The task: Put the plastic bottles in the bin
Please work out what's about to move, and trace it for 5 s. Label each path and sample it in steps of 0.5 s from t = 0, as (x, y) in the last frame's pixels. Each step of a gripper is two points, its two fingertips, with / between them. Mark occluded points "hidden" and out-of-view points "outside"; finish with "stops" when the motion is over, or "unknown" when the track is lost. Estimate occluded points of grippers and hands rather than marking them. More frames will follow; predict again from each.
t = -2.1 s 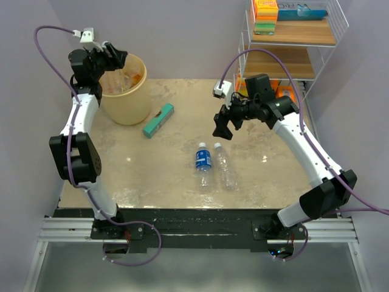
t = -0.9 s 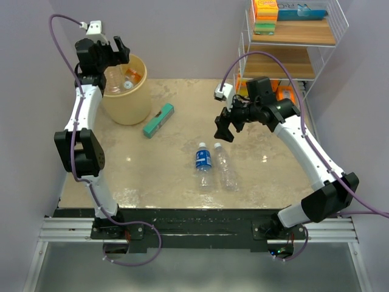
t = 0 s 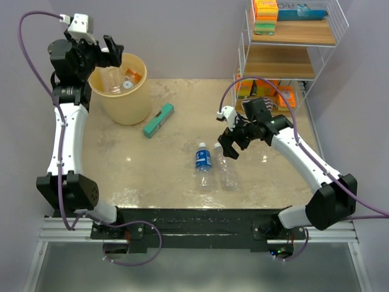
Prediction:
slim clear unlabelled bottle: (226, 168) (226, 168) (226, 168) (226, 168) (226, 168) (226, 168) (227, 167) (228, 165) (230, 157) (228, 146) (227, 134)
robot's left gripper: (97, 41)/(122, 45) (97, 69)/(123, 77) (105, 92)/(129, 103) (109, 96)/(132, 107) (110, 97)/(133, 108) (110, 97)/(133, 109) (112, 101)/(134, 112) (113, 103)/(135, 114) (113, 103)/(134, 114) (114, 104)/(135, 114) (116, 103)/(137, 113)
robot's right gripper: (224, 155)/(234, 138) (227, 160)/(238, 144) (227, 161)/(238, 146) (225, 164)/(236, 150) (221, 169)/(232, 156) (217, 177)/(227, 163) (221, 176)/(231, 161) (224, 174)/(233, 161) (226, 165)/(233, 154) (224, 152)/(231, 141) (222, 141)/(230, 131)

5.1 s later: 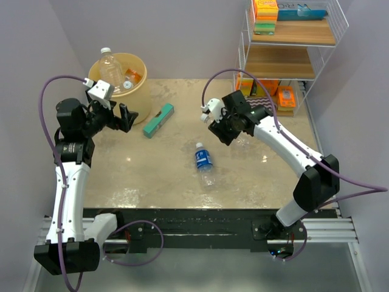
slim clear unlabelled bottle: (227, 132) (225, 119) (223, 113) (213, 103) (202, 105) (194, 106) (190, 108) (185, 110) (185, 110) (184, 111) (177, 106)
robot's left gripper: (116, 103)/(137, 113) (121, 103)/(140, 112) (129, 102)/(146, 111) (141, 98)/(153, 109) (156, 96)/(165, 108) (166, 95)/(172, 107) (173, 93)/(177, 106) (179, 93)/(182, 106) (182, 96)/(183, 104) (180, 98)/(183, 106) (173, 91)/(176, 99)
robot's right gripper: (222, 140)/(230, 129) (219, 126)/(227, 114) (215, 121)/(224, 109) (206, 111)/(214, 99) (194, 116)/(199, 104) (187, 117)/(190, 106) (184, 120)/(186, 108) (180, 124)/(181, 113) (179, 124)/(181, 113) (182, 127)/(186, 107) (190, 131)/(197, 109)

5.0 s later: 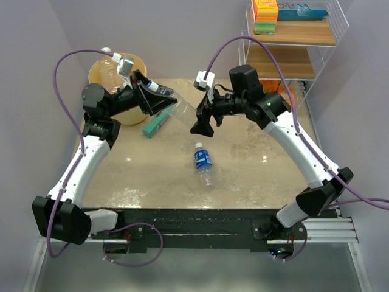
slim clear unlabelled bottle: (177, 106) (162, 85) (146, 62) (135, 51) (129, 55) (128, 61) (129, 65) (130, 66) (131, 73) (131, 80) (131, 80)
robot's left gripper: (173, 91)/(176, 99) (154, 72)/(160, 80) (135, 45)/(146, 51) (122, 36)/(137, 40) (118, 41)/(133, 43) (118, 46)/(132, 49) (119, 52)/(134, 55) (117, 55)/(138, 58) (115, 53)/(137, 56) (108, 42)/(132, 46) (105, 40)/(131, 45)
robot's right gripper: (190, 131)/(197, 109) (204, 132)/(214, 109) (211, 132)/(224, 111) (214, 130)/(228, 109) (214, 131)/(228, 110) (214, 135)/(227, 115) (211, 147)/(224, 129) (207, 160)/(219, 143) (203, 169)/(213, 153) (203, 173)/(213, 157) (205, 177)/(215, 161)

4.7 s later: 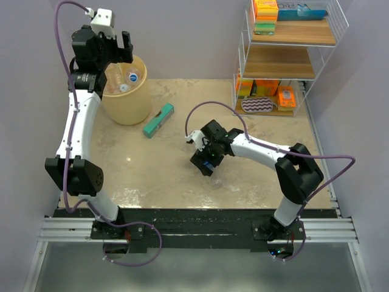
blue-labelled plastic bottle: (208, 167) (207, 166) (207, 167) (202, 151) (195, 125) (188, 105) (184, 102) (182, 102) (181, 104) stops
robot's left gripper: (107, 41)/(132, 46) (104, 41)/(130, 47) (104, 49)/(131, 58) (110, 67)/(135, 77) (124, 77)/(145, 90) (143, 85)/(156, 102) (152, 90)/(158, 110) (157, 91)/(161, 111) (171, 91)/(172, 111) (177, 90)/(176, 110) (180, 91)/(179, 104)
robot's right gripper: (204, 174)/(214, 158) (206, 178)/(216, 162) (209, 179)/(217, 164) (211, 175)/(216, 164) (197, 139)/(204, 126) (191, 120)/(196, 105) (185, 119)/(189, 104) (183, 121)/(186, 105) (183, 123)/(185, 108) stops

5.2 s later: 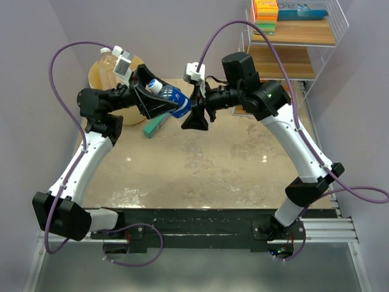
blue-labelled plastic bottle: (180, 105) (169, 92) (155, 76) (118, 40) (110, 39) (111, 55) (113, 63) (114, 64) (116, 65) (115, 70) (116, 70)
robot's left gripper: (180, 91)/(179, 104) (178, 88)/(178, 101) (149, 58)/(155, 71) (106, 24)/(121, 33) (97, 27)/(113, 31) (103, 45)/(117, 47) (107, 55)/(121, 57) (107, 57)/(121, 60) (104, 63)/(125, 65) (98, 58)/(120, 60) (90, 56)/(114, 59)
robot's right gripper: (182, 126)/(183, 110) (185, 129)/(190, 105) (193, 129)/(200, 103) (198, 130)/(206, 105) (199, 131)/(208, 106) (202, 132)/(212, 108) (205, 133)/(214, 110) (206, 133)/(216, 110) (207, 134)/(216, 111) (207, 134)/(217, 111) (210, 129)/(222, 106)

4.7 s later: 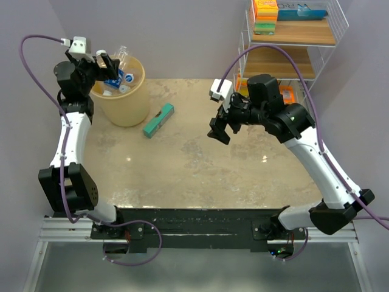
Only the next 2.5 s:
robot's left gripper: (95, 57)/(118, 60) (86, 60)/(112, 63) (89, 88)/(117, 96) (96, 104)/(121, 110) (98, 114)/(123, 120) (98, 115)/(124, 121)
robot's right gripper: (208, 134)/(218, 110) (216, 123)/(232, 102) (229, 104)/(252, 90) (253, 103)/(281, 93) (270, 107)/(300, 101) (277, 109)/(307, 105)

